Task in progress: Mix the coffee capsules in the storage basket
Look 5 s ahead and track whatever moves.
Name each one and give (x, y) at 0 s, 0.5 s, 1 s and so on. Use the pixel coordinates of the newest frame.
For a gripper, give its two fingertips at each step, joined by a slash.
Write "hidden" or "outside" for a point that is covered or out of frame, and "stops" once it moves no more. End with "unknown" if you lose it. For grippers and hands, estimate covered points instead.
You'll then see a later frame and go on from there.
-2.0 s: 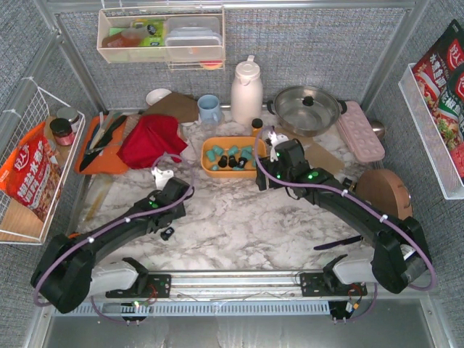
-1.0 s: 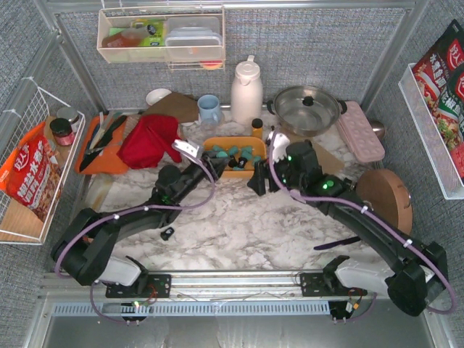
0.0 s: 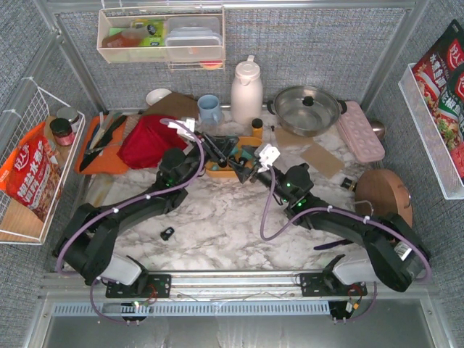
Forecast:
teal coffee capsule: (233, 141) (234, 142) (234, 142) (236, 148) hidden hidden (249, 165) stops
robot's left gripper: (232, 137)/(238, 137) (235, 139)/(241, 140) (235, 139)/(242, 140) (211, 138)/(228, 140) (182, 174)/(204, 172) (165, 202)/(188, 194) (155, 229)/(175, 213) (160, 241)/(176, 221) (165, 237)/(178, 222) (167, 235)/(176, 224) (171, 218)/(182, 211)
robot's right gripper: (229, 160)/(241, 146) (229, 154)/(238, 144) (233, 148)/(235, 146) (236, 150)/(241, 146) (243, 145)/(248, 142) (247, 155)/(259, 149) (252, 160)/(267, 154) (254, 174)/(269, 167) stops

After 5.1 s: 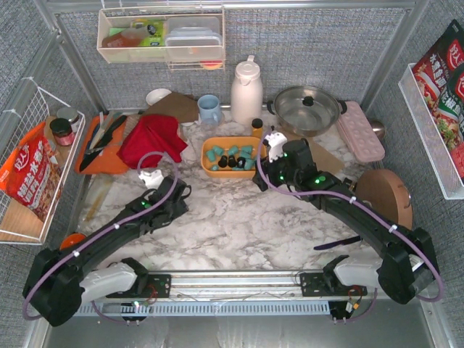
black coffee capsule: hidden (203, 202) (212, 201) (215, 199) (215, 197) (213, 196) (221, 185) (237, 168) (242, 163) stops
robot's left gripper: (175, 212)/(186, 206) (194, 199)/(205, 202) (209, 193)/(218, 204) (216, 192)/(224, 205) (216, 192)/(224, 205) (211, 183)/(226, 208) (192, 177)/(214, 196) (163, 180)/(189, 184) (152, 195)/(176, 188) (148, 211)/(168, 197) (149, 211)/(170, 198)
robot's right gripper: (253, 178)/(267, 170) (246, 177)/(258, 168) (231, 184)/(242, 178) (217, 195)/(225, 191) (210, 202)/(217, 198) (210, 199)/(212, 198) (219, 181)/(224, 178) (239, 155)/(244, 153) (244, 156)/(260, 150) (257, 169)/(274, 163) (261, 178)/(279, 172)

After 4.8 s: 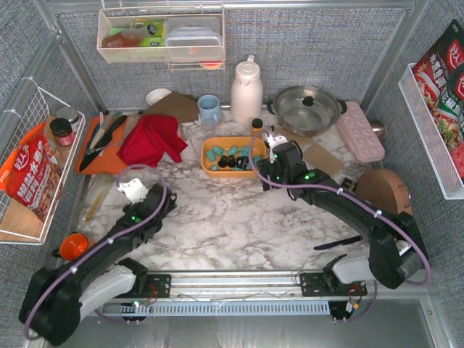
robot's left gripper: (148, 215)/(167, 200) (152, 212)/(174, 204) (161, 210)/(179, 204) (163, 210)/(176, 206) (180, 193)/(192, 192) (213, 183)/(222, 190) (231, 185)/(238, 197) (239, 185)/(246, 197) (241, 184)/(247, 196) (240, 180)/(250, 197) (230, 179)/(245, 203)
robot's right gripper: (262, 179)/(280, 173) (262, 178)/(279, 171) (261, 178)/(279, 171) (260, 179)/(278, 172) (259, 179)/(276, 172) (255, 178)/(271, 170) (239, 186)/(250, 181) (231, 191)/(241, 186) (234, 191)/(241, 187) (235, 190)/(239, 189) (238, 187)/(243, 184)

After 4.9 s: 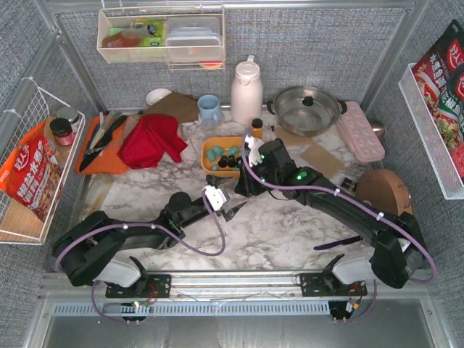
robot's left gripper: (233, 178)/(247, 202) (202, 164)/(226, 178) (166, 177)/(194, 185) (156, 179)/(184, 183) (154, 179)/(183, 183) (153, 180)/(181, 184) (151, 182)/(179, 188) (146, 187)/(174, 191) (123, 194)/(149, 189) (110, 190)/(135, 181) (107, 181)/(129, 170)
robot's right gripper: (236, 189)/(241, 187) (247, 171)/(253, 168) (234, 148)/(240, 145) (225, 150)/(230, 148) (226, 152)/(248, 145) (277, 154)/(303, 150) (303, 186)/(327, 184) (306, 184)/(330, 184) (303, 175)/(327, 176) stops

